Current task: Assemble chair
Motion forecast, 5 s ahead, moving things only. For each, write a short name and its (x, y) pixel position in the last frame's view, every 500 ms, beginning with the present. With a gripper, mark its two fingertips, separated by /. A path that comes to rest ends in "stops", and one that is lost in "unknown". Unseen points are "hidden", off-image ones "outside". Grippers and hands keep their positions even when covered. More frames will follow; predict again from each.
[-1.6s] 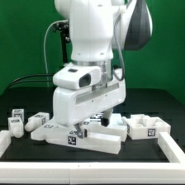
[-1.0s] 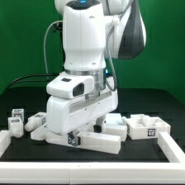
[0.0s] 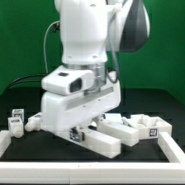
white chair backrest: (91, 134) (84, 132) (78, 132) (76, 133) (72, 136) (68, 140) (60, 140) stops
gripper: (84, 140)/(93, 135) (69, 137)/(79, 133) (54, 134)/(67, 131) (54, 135)/(67, 132) (55, 135)/(67, 133) (51, 140)/(63, 139) (41, 141)/(53, 140) (40, 135)/(65, 133) (75, 117)/(103, 114) (83, 116)/(111, 114) (116, 118)/(142, 115)

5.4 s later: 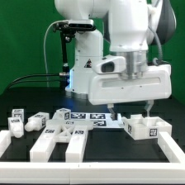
white chair seat: (147, 127) (147, 127) (147, 127) (139, 130) (128, 133) (133, 138) (138, 143) (144, 151) (147, 155) stops
gripper: (119, 119)/(144, 116) (122, 130)/(143, 126) (122, 130)/(136, 128) (110, 124)/(111, 124) (107, 128)/(109, 128) (114, 132)/(115, 132) (115, 136)/(116, 136) (121, 149)/(122, 149) (122, 152)/(123, 152) (122, 152)/(123, 152) (107, 142)/(132, 141)

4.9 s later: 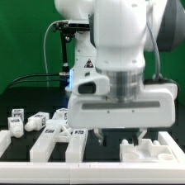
white chair backrest: (61, 139) (61, 139) (61, 139) (61, 139) (61, 139) (61, 139) (61, 139) (61, 136) (64, 135) (77, 139) (80, 139)
white chair leg: (38, 121) (38, 121) (38, 121) (38, 121) (38, 121) (38, 121) (38, 121) (38, 121) (37, 121) (38, 120) (62, 117)
gripper: (113, 148)/(130, 148) (98, 129)/(128, 128) (91, 127)/(121, 126) (73, 118)/(102, 118) (59, 112)/(85, 114) (56, 112)/(81, 113) (38, 112)/(62, 114) (29, 115)/(51, 117) (31, 118)/(50, 120) (36, 118)/(46, 119) (51, 110)/(62, 110)

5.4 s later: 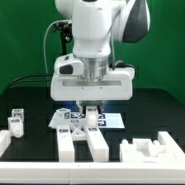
white chair leg: (92, 116) (103, 116) (120, 117) (128, 118) (147, 117) (150, 119) (148, 120) (143, 123) (139, 123) (139, 124) (138, 124)
gripper: (86, 112)/(97, 112) (90, 113)/(101, 112) (117, 114)/(128, 116) (123, 115)/(133, 116) (137, 115)/(146, 114) (142, 119)/(146, 116) (142, 122)/(142, 117) (139, 125)/(135, 120) (143, 126)/(134, 122) (146, 129)/(127, 120) (148, 121)/(138, 111)

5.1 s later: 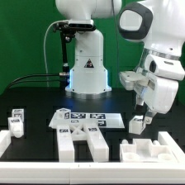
white chair leg: (138, 125) (138, 125) (138, 125) (138, 125) (138, 125) (138, 125) (138, 125) (138, 125) (138, 125) (135, 124) (132, 124)
gripper: (148, 121)/(139, 112) (140, 119)/(144, 112) (131, 119)/(147, 116) (126, 119)/(151, 120) (126, 117)/(152, 122) (120, 115)/(146, 119) (124, 115)/(148, 121) (126, 112)/(149, 120) (131, 112)/(150, 118) (139, 115)/(141, 115) (139, 103)/(139, 103)

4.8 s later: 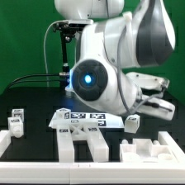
white chair leg: (132, 124) (132, 124) (132, 124) (132, 124) (132, 124) (135, 113) (140, 95) (143, 98) (154, 103) (162, 116) (169, 121)
gripper: (140, 108)/(140, 108) (134, 105)/(141, 106) (129, 112)/(151, 113) (121, 121)/(144, 125) (124, 123)/(139, 126) (129, 117)/(139, 118) (136, 93)/(148, 92) (137, 88)/(151, 86) (142, 98)/(156, 95) (154, 101)/(169, 99) (160, 111)/(176, 109)

